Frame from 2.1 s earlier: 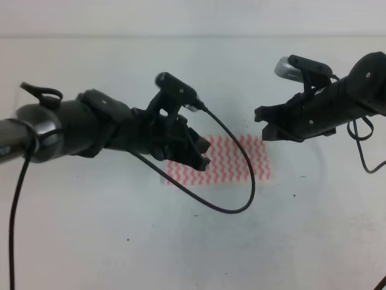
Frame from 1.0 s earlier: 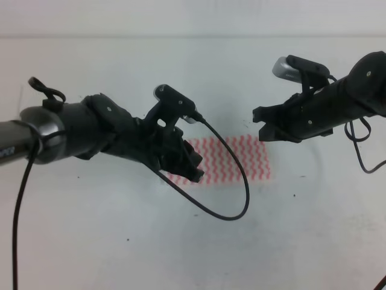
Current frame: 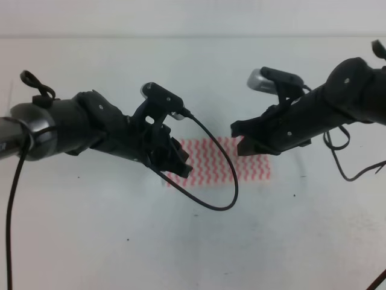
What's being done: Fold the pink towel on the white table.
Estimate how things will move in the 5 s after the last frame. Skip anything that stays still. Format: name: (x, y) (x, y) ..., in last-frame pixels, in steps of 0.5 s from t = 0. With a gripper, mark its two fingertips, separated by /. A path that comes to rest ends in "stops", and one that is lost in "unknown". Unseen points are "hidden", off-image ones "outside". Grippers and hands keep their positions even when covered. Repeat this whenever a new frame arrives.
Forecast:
robot's left gripper: (186, 162)/(186, 162) (185, 160)/(186, 160) (186, 160)/(186, 160) (186, 161)/(186, 161) (184, 155)/(184, 155) (180, 142)/(180, 142) (185, 145)/(185, 145) (183, 136)/(183, 136) (189, 150)/(189, 150) (188, 159)/(188, 159) (186, 159)/(186, 159)
robot's right gripper: (246, 149)/(246, 149) (238, 174)/(238, 174) (245, 168)/(245, 168) (253, 170)/(253, 170) (259, 150)/(259, 150) (288, 135)/(288, 135) (278, 131)/(287, 134) (254, 137)/(282, 146) (251, 146)/(279, 155) (251, 149)/(279, 158) (251, 153)/(277, 162)

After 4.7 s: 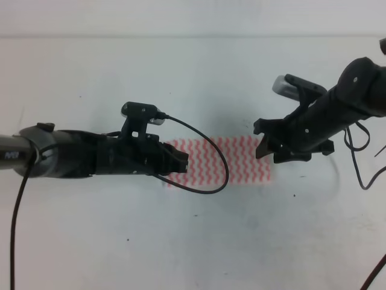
pink and white zigzag towel: (217, 161) (217, 161) (217, 161) (217, 161) (217, 161) (219, 160) (218, 159) (210, 160) (203, 161) (201, 162) (199, 162)
robot's left gripper: (187, 159)/(187, 159) (186, 159)/(186, 159) (186, 159)/(186, 159) (186, 159)/(186, 159) (187, 159)/(187, 159) (190, 161)/(190, 161) (191, 163)/(191, 163) (192, 156)/(193, 156) (178, 154)/(178, 154) (176, 163)/(176, 163) (176, 163)/(176, 163)
robot's right gripper: (251, 151)/(278, 159) (249, 156)/(276, 165) (246, 161)/(271, 170) (250, 163)/(265, 169) (252, 170)/(261, 173) (256, 167)/(258, 168) (246, 147)/(246, 147) (227, 144)/(227, 144) (219, 145)/(219, 145) (211, 150)/(211, 150) (205, 150)/(206, 150)

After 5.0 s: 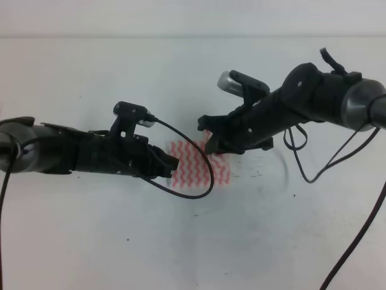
pink and white zigzag towel: (199, 162) (198, 163) (197, 163) (197, 163) (197, 163) (197, 163) (197, 163) (196, 164) (193, 169) stops
robot's left gripper: (176, 163)/(176, 163) (176, 164)/(176, 164) (176, 164)/(176, 164) (176, 164)/(176, 164) (176, 164)/(176, 164) (176, 163)/(176, 163) (150, 128)/(150, 128) (151, 135)/(151, 135) (151, 139)/(151, 139) stops
robot's right gripper: (206, 150)/(206, 150) (196, 152)/(196, 152) (195, 150)/(195, 150) (195, 155)/(195, 155) (193, 151)/(195, 151) (178, 145)/(194, 152) (180, 148)/(197, 154) (178, 156)/(194, 160) (172, 166)/(187, 171) (164, 172)/(179, 176) (162, 182)/(175, 186)

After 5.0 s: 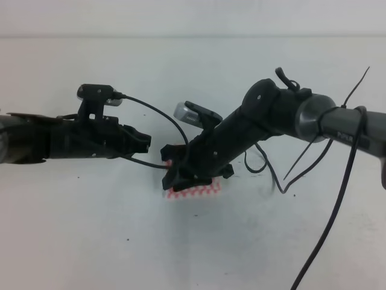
robot's left gripper: (148, 139)/(148, 139) (156, 136)/(156, 136) (183, 140)/(183, 140) (179, 150)/(180, 150) (180, 153)/(180, 153) (176, 151)/(176, 151) (176, 169)/(176, 169) (166, 164)/(166, 164) (160, 166)/(160, 166) (169, 161)/(169, 161) (180, 154)/(180, 154)
robot's right gripper: (163, 181)/(176, 185) (198, 161)/(204, 163) (225, 153)/(225, 153) (223, 151)/(223, 151) (218, 152)/(218, 152) stops

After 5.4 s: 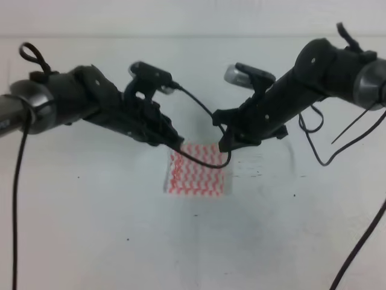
robot's left gripper: (177, 136)/(177, 136) (130, 97)/(130, 97) (37, 141)/(37, 141) outside outside stops
robot's right gripper: (222, 146)/(222, 146) (246, 117)/(247, 117) (302, 109)/(302, 109) outside outside outside outside outside outside outside outside

